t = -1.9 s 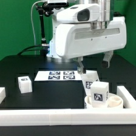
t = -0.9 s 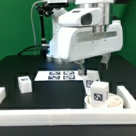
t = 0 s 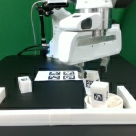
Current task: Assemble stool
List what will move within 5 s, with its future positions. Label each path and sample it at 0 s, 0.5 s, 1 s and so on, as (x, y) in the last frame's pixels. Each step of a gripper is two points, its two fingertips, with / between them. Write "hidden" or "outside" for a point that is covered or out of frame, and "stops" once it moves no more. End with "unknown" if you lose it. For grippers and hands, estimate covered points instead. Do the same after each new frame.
round white stool seat: (104, 104) (102, 104) (100, 104) (99, 104) (99, 104) (99, 104) (99, 104) (99, 104) (99, 104) (101, 104) (101, 104)
white tagged stool leg: (92, 84) (90, 84) (89, 84) (89, 84) (89, 84) (90, 85) (91, 85) (92, 85) (93, 86) (95, 86) (96, 86)
white tagged stool leg: (99, 95) (99, 95) (98, 95) (97, 95) stops
gripper: (84, 78)/(101, 73) (85, 80)/(100, 75) (87, 79)/(97, 76) (83, 78)/(96, 77) (83, 78)/(96, 78) (85, 78)/(96, 79) (85, 78)/(93, 80) (87, 78)/(92, 80) (89, 78)/(90, 81) (95, 78)/(89, 82) (98, 78)/(88, 83)

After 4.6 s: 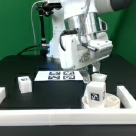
gripper: (96, 78)/(90, 82) (98, 76)/(88, 81) (96, 69)/(86, 74) (92, 70)/(93, 74) (88, 70)/(103, 72) (85, 71)/(106, 71) (84, 72)/(109, 69) (83, 73)/(106, 70) (84, 76)/(102, 72) (84, 82)/(101, 77) (88, 80)/(98, 78)

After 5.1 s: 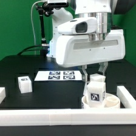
round white stool seat: (101, 104) (102, 104) (103, 104) (104, 103) (105, 103) (105, 103) (103, 103) (104, 103) (106, 103) stops
white tagged stool leg: (94, 87) (94, 87) (93, 87) (93, 87) (97, 86) (103, 86) (104, 86) (106, 86) (108, 86) (110, 86) (110, 86)
white tagged stool leg: (96, 95) (97, 95) (97, 95) (97, 94) (94, 93) (91, 92) (88, 91) (89, 90) (91, 89) stops
gripper: (88, 80)/(98, 78) (84, 80)/(97, 79) (84, 80)/(97, 80) (89, 79)/(100, 80) (93, 78)/(103, 80) (101, 78)/(107, 80) (108, 78)/(108, 80) (110, 77)/(106, 80) (113, 77)/(108, 80) (115, 73)/(107, 79) (116, 68)/(110, 74)

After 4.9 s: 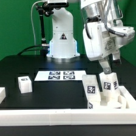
gripper: (117, 67)/(110, 73) (113, 67)/(114, 73) (106, 69)/(120, 72) (101, 71)/(122, 71) (100, 69)/(126, 68) (99, 70)/(124, 68) (103, 71)/(120, 68) (102, 74)/(119, 70) (104, 78)/(120, 74) (108, 79)/(117, 77) (108, 79)/(117, 77)

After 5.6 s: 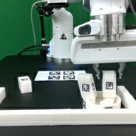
round white stool seat: (102, 102) (101, 102) (100, 102) (99, 101) stops
white tagged stool leg: (109, 85) (110, 85) (110, 86) (113, 86) stops
white tagged stool leg: (87, 87) (87, 87) (86, 86) (88, 84) stops
gripper: (103, 78)/(116, 78) (104, 78)/(116, 78) (105, 77)/(116, 79) (109, 77)/(116, 79) (109, 77)/(117, 79) (90, 60)/(105, 61) (84, 57)/(98, 59) (68, 60)/(86, 61) (40, 60)/(59, 60) (33, 66)/(55, 66) (30, 68)/(53, 69)

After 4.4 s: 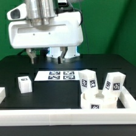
gripper: (36, 64)/(57, 64) (30, 68)/(53, 69) (16, 70)/(39, 69) (9, 72)/(31, 72) (15, 77)/(37, 75) (16, 77)/(38, 75) (13, 80)/(35, 78) (12, 84)/(34, 83) (13, 85)/(34, 83) (14, 83)/(35, 81) (13, 88)/(33, 86)

